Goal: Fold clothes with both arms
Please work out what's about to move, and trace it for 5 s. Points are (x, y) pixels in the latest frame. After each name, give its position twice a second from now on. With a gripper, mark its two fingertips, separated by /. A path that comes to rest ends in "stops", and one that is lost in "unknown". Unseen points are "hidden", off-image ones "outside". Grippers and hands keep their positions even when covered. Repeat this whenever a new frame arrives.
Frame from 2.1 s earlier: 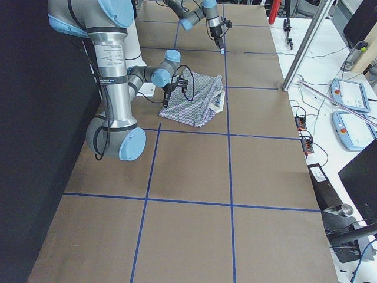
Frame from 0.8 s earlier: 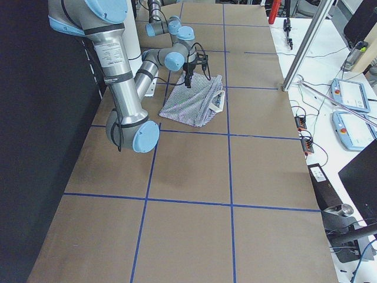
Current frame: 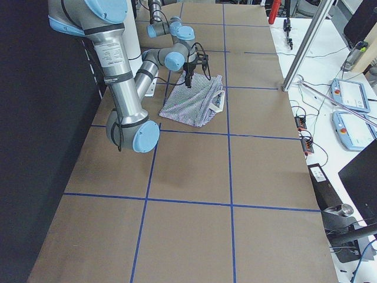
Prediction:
blue and white striped shirt: (195, 98) (195, 98) (198, 94) (202, 90) (208, 87) (216, 86) stops
robot's left gripper: (184, 69)/(188, 73) (186, 71)/(186, 72) (191, 69)/(191, 69) (207, 63)/(207, 63) (228, 63)/(229, 63) (245, 68)/(245, 68) (247, 69)/(249, 71) (248, 61)/(251, 65) (234, 51)/(237, 55) (224, 46)/(226, 50) (223, 46)/(225, 50)
robot's right gripper: (192, 76)/(190, 88) (192, 76)/(190, 88) (193, 76)/(190, 88) (193, 76)/(191, 88) (193, 76)/(190, 87) (193, 75)/(191, 87) (194, 75)/(192, 87) (198, 76)/(196, 88) (204, 84)/(203, 93) (196, 85)/(197, 93) (191, 88)/(192, 95)

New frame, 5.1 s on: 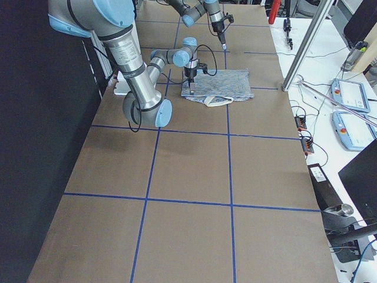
robot's right gripper: (190, 88)/(192, 95) (190, 92)/(191, 99) (189, 94)/(191, 100) (191, 97)/(193, 104) (192, 101)/(195, 108) (200, 87)/(203, 94) (198, 90)/(202, 97) (197, 94)/(201, 100) (197, 95)/(200, 101) (198, 102)/(201, 108) (199, 97)/(203, 104)

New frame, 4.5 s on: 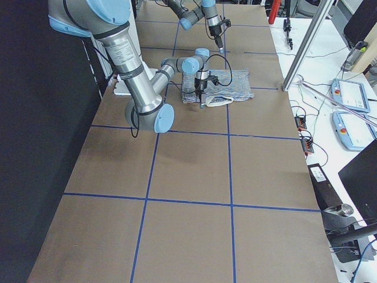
robot's right gripper: (198, 102)/(201, 108) (200, 96)/(203, 103) (203, 90)/(207, 97) (205, 92)/(208, 98) (205, 94)/(209, 100) (207, 97)/(210, 103) (207, 101)/(211, 108) (210, 91)/(214, 97) (215, 89)/(219, 96) (214, 93)/(218, 100) (214, 95)/(218, 102)

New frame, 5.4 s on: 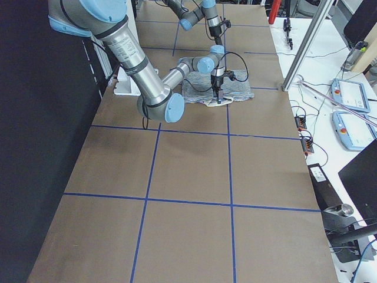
robot's left gripper: (220, 51)/(222, 55) (220, 51)/(222, 55) (220, 51)/(222, 54) (222, 49)/(223, 52) (223, 47)/(224, 50) (223, 46)/(224, 49) (223, 47)/(224, 49) (223, 47)/(224, 49) (215, 53)/(218, 56) (197, 61)/(202, 66) (186, 66)/(192, 72)
robot's right gripper: (215, 97)/(219, 104) (218, 104)/(223, 111) (224, 92)/(229, 98) (230, 87)/(235, 93) (228, 92)/(233, 97) (228, 94)/(233, 99) (235, 101)/(242, 106) (244, 101)/(252, 107) (234, 88)/(239, 97) (221, 88)/(222, 97) (219, 87)/(221, 97)

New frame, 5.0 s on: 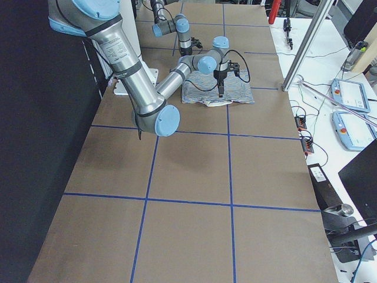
robot's right gripper: (219, 87)/(221, 97) (219, 87)/(221, 97) (219, 86)/(220, 96) (219, 87)/(220, 97) (219, 88)/(220, 98) (210, 85)/(208, 95) (200, 87)/(194, 95) (194, 91)/(188, 99) (193, 90)/(185, 97) (194, 89)/(184, 95) (194, 89)/(184, 94)

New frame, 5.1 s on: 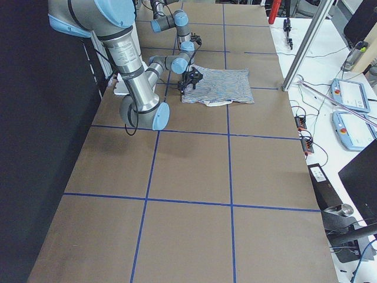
blue and white striped shirt: (217, 86) (217, 86) (217, 86) (217, 86) (217, 86) (217, 86) (217, 86) (217, 86) (217, 85) (213, 85) (209, 84)
robot's right gripper: (194, 89)/(183, 94) (190, 90)/(180, 95) (190, 90)/(180, 95) (191, 89)/(181, 94) (191, 90)/(181, 95) (191, 91)/(182, 95) (190, 91)/(183, 95) (191, 91)/(185, 94) (189, 92)/(189, 92) (190, 91)/(190, 91) (187, 84)/(186, 84)

